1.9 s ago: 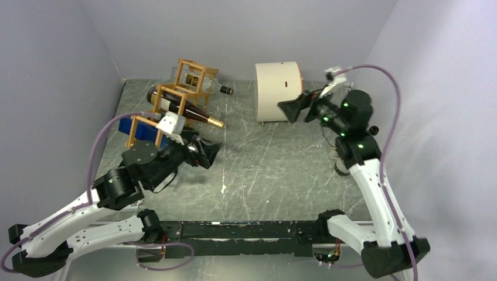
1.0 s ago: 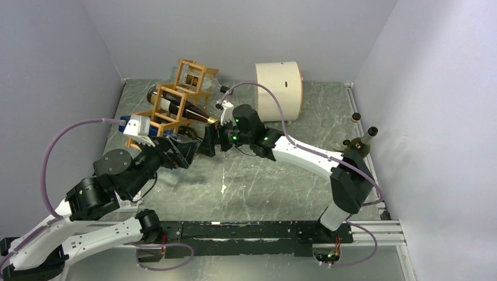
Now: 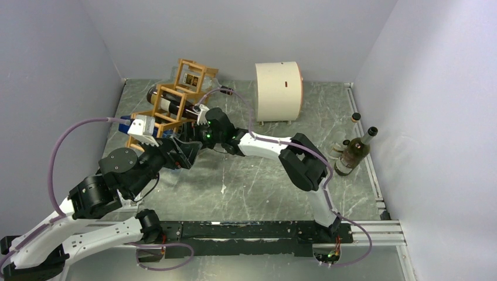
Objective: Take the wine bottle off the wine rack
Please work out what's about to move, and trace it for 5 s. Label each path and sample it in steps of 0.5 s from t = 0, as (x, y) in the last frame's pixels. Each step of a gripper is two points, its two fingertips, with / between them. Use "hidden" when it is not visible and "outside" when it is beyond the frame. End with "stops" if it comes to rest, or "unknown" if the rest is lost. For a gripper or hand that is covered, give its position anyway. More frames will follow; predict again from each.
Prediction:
blue glass bottle: (157, 135) (157, 135) (171, 141) (201, 152) (221, 162) (230, 178) (231, 184) (230, 185) (222, 184) (218, 182) (245, 165)
robot's left gripper: (179, 138)/(201, 142) (179, 139)/(201, 143) (180, 140)/(203, 143) (183, 140)/(207, 144) (195, 142)/(218, 152) (224, 167)/(231, 192) (235, 168)/(238, 193) (234, 173)/(236, 191) (227, 171)/(233, 186) (223, 167)/(233, 179) (221, 159)/(237, 176)
robot's right gripper: (173, 148)/(187, 145) (170, 145)/(180, 143) (184, 150)/(192, 148) (212, 156)/(219, 155) (234, 164)/(240, 165) (244, 177)/(252, 177) (246, 179)/(254, 179) (246, 182)/(254, 182) (239, 161)/(252, 160) (226, 165)/(240, 163) (235, 156)/(246, 155)

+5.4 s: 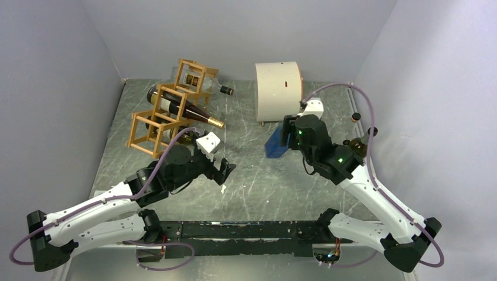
blue glass bottle: (285, 137) (313, 127) (319, 127) stops
robot's left gripper: (218, 147)/(235, 165) (209, 142)/(229, 158) (202, 142)/(222, 156) (203, 142)/(223, 156) (200, 141)/(221, 154) (198, 140)/(220, 153) (191, 139)/(213, 150) (169, 132)/(194, 141) (160, 139)/(183, 145) (155, 142)/(178, 147) (152, 142)/(173, 146)
robot's right gripper: (282, 131)/(299, 131) (313, 117)/(330, 120) (316, 117)/(331, 122) (316, 117)/(331, 122) (313, 112)/(333, 119) (315, 104)/(339, 111) (284, 103)/(307, 102) (214, 126)/(231, 119) (172, 146)/(178, 142) (157, 151)/(161, 149) (144, 162)/(149, 158)

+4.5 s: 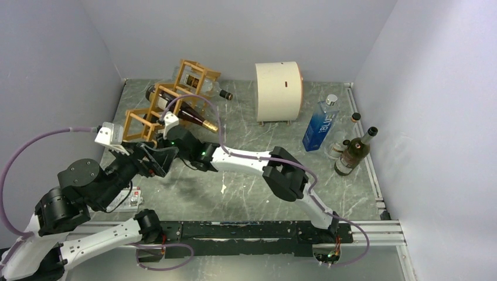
clear bottle with black cap: (200, 85) (200, 85) (200, 85) (200, 85) (198, 84) (197, 83) (208, 91) (223, 105) (242, 134) (250, 148) (250, 151)
robot's left gripper: (155, 142)/(178, 147) (152, 142)/(174, 147) (167, 139)/(190, 145) (177, 139)/(200, 146) (178, 139)/(202, 146) (179, 139)/(203, 147) (179, 140)/(202, 148) (191, 138)/(214, 148) (204, 141)/(226, 152) (229, 149)/(243, 170) (247, 147)/(257, 169)
robot's right gripper: (155, 152)/(159, 149) (149, 162)/(154, 158) (202, 110)/(219, 102) (212, 107)/(229, 94) (215, 107)/(230, 93) (219, 101)/(225, 95) (224, 108)/(229, 104) (239, 125)/(244, 121) (256, 146)/(261, 143) (261, 155)/(267, 153) (262, 159)/(269, 157)

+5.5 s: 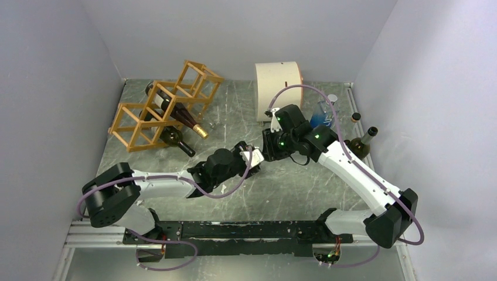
clear bottle with black cap: (251, 154) (248, 158) (249, 159) (265, 156) (307, 149) (326, 144) stops
robot's left gripper: (252, 148)/(260, 163) (247, 154)/(257, 167) (247, 155)/(257, 168) (246, 152)/(261, 168) (227, 144)/(246, 157) (214, 142)/(235, 154) (207, 139)/(229, 150) (206, 140)/(228, 151) (196, 137)/(219, 148) (177, 139)/(201, 146) (171, 145)/(194, 149)
robot's right gripper: (262, 158)/(268, 156) (248, 141)/(262, 137) (247, 145)/(259, 142) (264, 142)/(271, 141) (314, 134)/(321, 135) (336, 122)/(343, 126) (336, 126)/(342, 129) (329, 121)/(346, 129) (314, 97)/(339, 102) (229, 106)/(251, 99) (190, 150)/(208, 142)

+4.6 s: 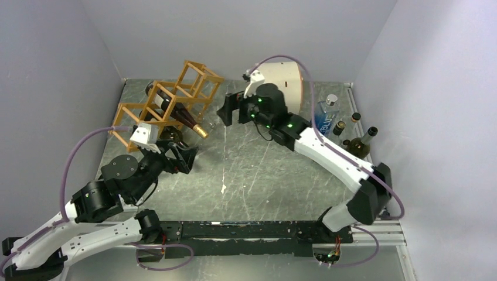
brown wine bottle with gold foil: (173, 108) (173, 108) (168, 104) (168, 103) (168, 103) (170, 105) (182, 115) (196, 127) (209, 139) (225, 156) (236, 159)
robot's left gripper: (174, 140)/(198, 146) (171, 145)/(194, 150) (169, 146)/(192, 150) (169, 145)/(192, 150) (170, 144)/(193, 149) (169, 144)/(192, 149) (175, 143)/(198, 148) (177, 143)/(200, 148) (178, 141)/(202, 147) (201, 145)/(221, 161) (235, 155)/(240, 180)
robot's right gripper: (218, 112)/(238, 105) (190, 148)/(208, 140) (188, 138)/(205, 128) (194, 131)/(210, 123) (184, 131)/(194, 125) (182, 128)/(187, 125) (194, 140)/(200, 137) (205, 150)/(210, 149) (219, 160)/(223, 161) (235, 171)/(241, 172) (249, 175)/(255, 175)

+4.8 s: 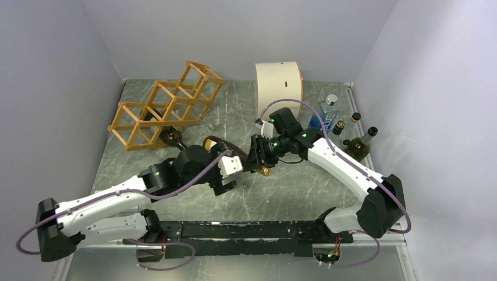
brown wine bottle with gold foil: (232, 154) (244, 170) (242, 175) (228, 177) (221, 178) (224, 177) (254, 153) (292, 133) stops
robot's left gripper: (228, 157)/(236, 181) (245, 159)/(249, 183) (250, 162)/(253, 182) (231, 164)/(241, 180) (223, 163)/(235, 175) (219, 164)/(234, 177) (215, 144)/(236, 158) (206, 145)/(228, 157) (200, 142)/(223, 152) (191, 135)/(214, 143) (170, 132)/(193, 137)
robot's right gripper: (243, 170)/(249, 170) (256, 183)/(262, 182) (257, 185)/(262, 184) (243, 152)/(258, 147) (229, 146)/(245, 141) (230, 150)/(235, 149) (262, 126)/(269, 125) (299, 107)/(306, 107) (294, 106)/(305, 106) (288, 82)/(310, 81) (225, 114)/(244, 105)

